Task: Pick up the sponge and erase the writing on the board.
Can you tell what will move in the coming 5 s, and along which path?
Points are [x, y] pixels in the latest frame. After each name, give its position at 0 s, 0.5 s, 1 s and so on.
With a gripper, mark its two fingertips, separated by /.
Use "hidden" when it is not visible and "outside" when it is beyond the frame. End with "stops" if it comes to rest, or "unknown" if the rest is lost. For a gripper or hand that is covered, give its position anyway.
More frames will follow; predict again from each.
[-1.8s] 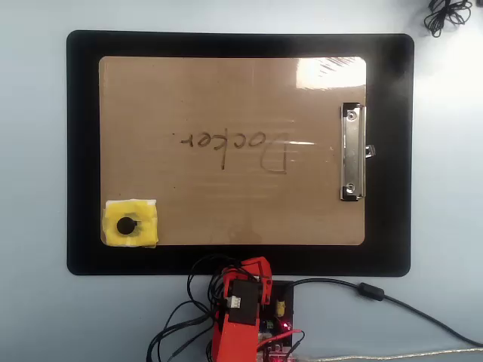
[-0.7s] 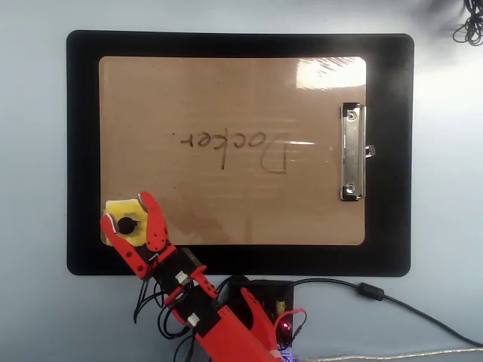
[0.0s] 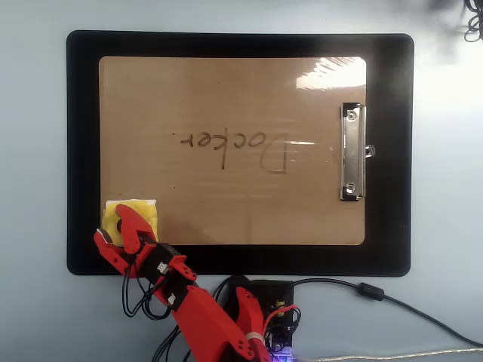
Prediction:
yellow sponge with black knob: [131, 223] [131, 223] [130, 224] [141, 217] [179, 194] [248, 145] [282, 131] [281, 158] [276, 137] [274, 130] [261, 124]
red robot gripper: [98, 231]/[118, 206] [115, 232]/[132, 207] [109, 228]/[125, 203] [123, 218]/[136, 201] [165, 191]/[178, 182] [241, 134]/[257, 134] [281, 121]/[295, 124] [279, 147]/[294, 152] [273, 124]/[289, 128] [269, 117]/[285, 119] [255, 110]/[271, 110]

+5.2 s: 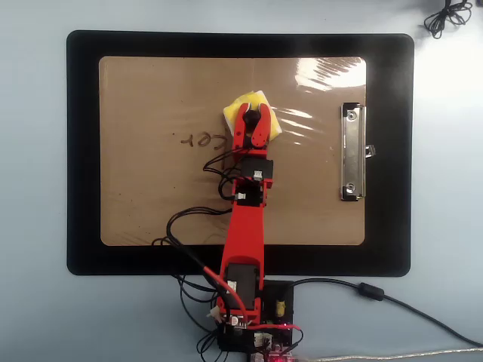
yellow sponge with black knob: [252, 119] [241, 149] [231, 179] [217, 142] [208, 137] [203, 166] [187, 157] [189, 178] [133, 217] stops
red robot gripper: [246, 104]/[262, 104] [234, 133]/[249, 133] [222, 162]/[237, 161] [207, 124]/[221, 122] [196, 120]/[210, 118] [190, 150]/[203, 146] [172, 141]/[187, 136] [174, 165]/[188, 160] [113, 208]/[125, 198] [104, 210]/[128, 192] [160, 236]/[179, 225]

